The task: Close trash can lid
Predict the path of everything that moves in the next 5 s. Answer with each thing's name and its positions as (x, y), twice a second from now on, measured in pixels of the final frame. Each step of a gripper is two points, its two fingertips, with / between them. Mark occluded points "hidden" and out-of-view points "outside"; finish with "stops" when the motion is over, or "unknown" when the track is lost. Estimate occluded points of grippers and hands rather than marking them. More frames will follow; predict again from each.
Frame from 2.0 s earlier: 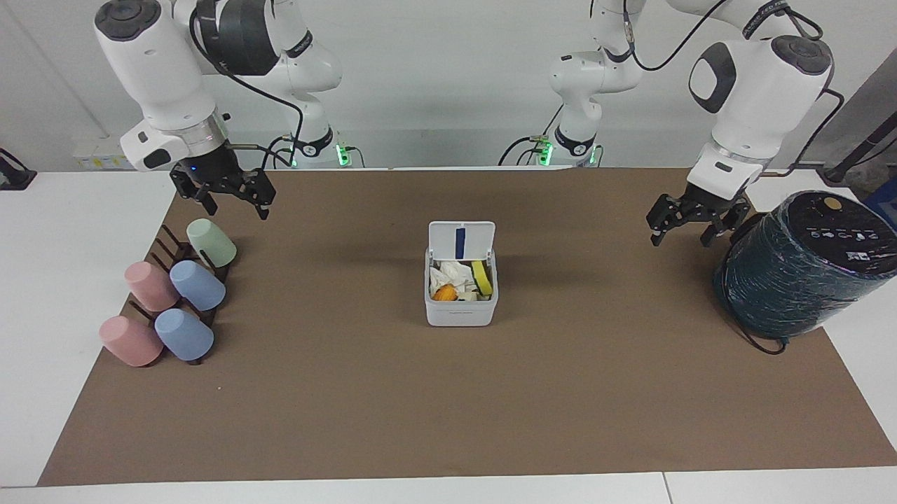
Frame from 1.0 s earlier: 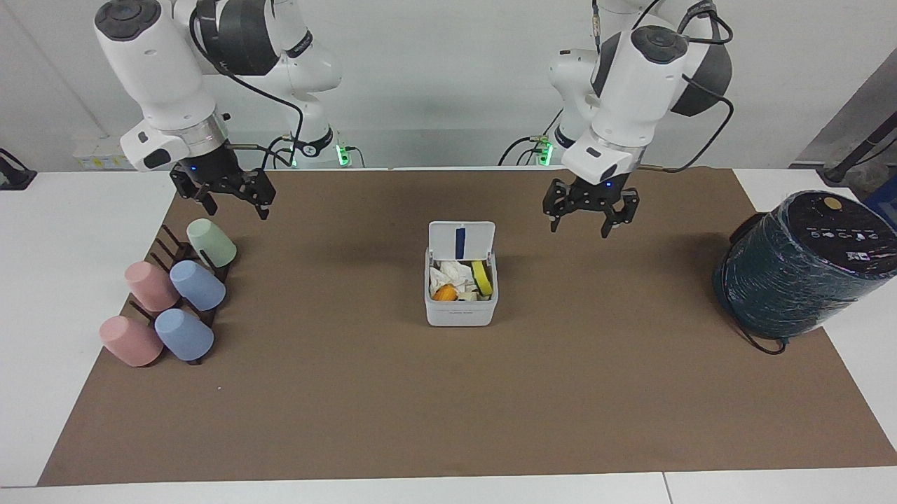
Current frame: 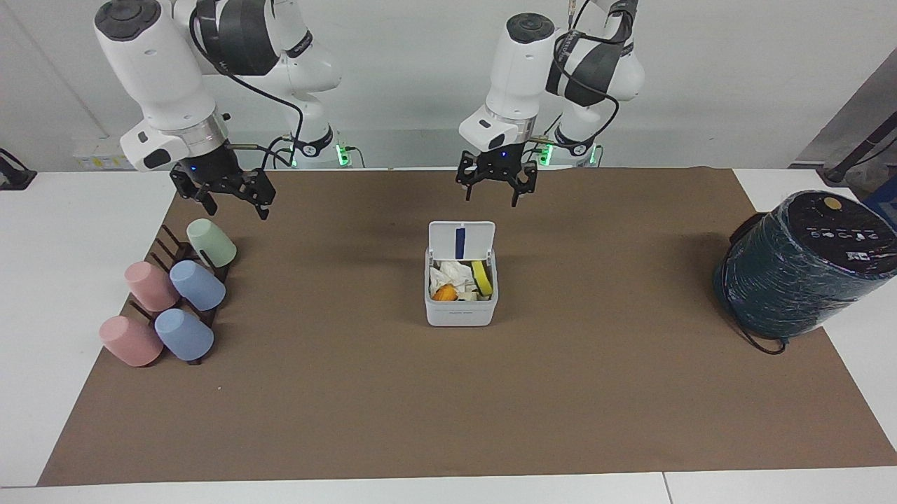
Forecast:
white trash can lid: (461, 241) (461, 241) (461, 242) (461, 245) (460, 250) (460, 256) (460, 259) (460, 273) stops
right gripper: (467, 200)/(513, 206) (458, 204)/(502, 209) (445, 225)/(489, 226) (444, 232)/(487, 233) (447, 240)/(490, 243) (455, 253)/(497, 257) (455, 257)/(496, 261) (448, 272)/(489, 274) (447, 280)/(487, 274) (450, 284)/(482, 277) (455, 289)/(473, 282)

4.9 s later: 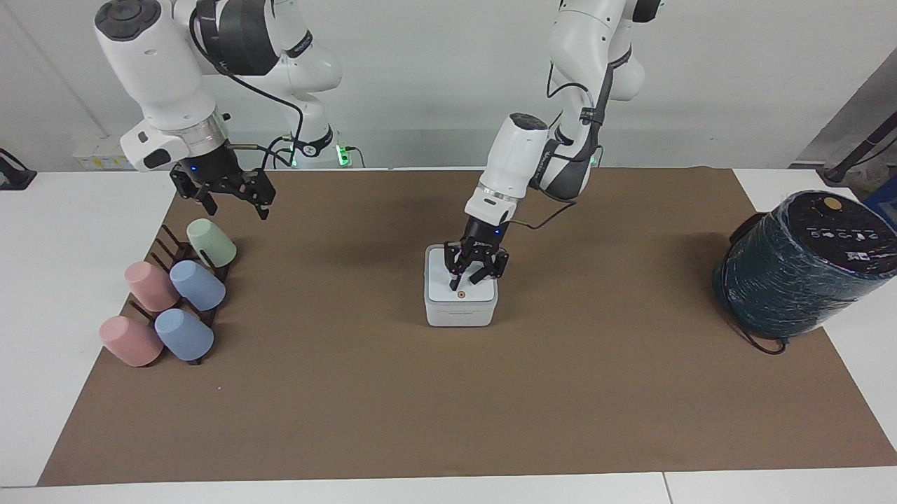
right gripper: (454, 288)/(474, 281) (460, 290)/(464, 287) (461, 290)/(465, 288) (461, 291)/(465, 290) (461, 292)/(465, 291) (475, 290)/(479, 290) (528, 289)/(534, 289) (595, 282)/(601, 282) (687, 250)/(700, 249) (671, 245)/(720, 249) (670, 242)/(724, 244)

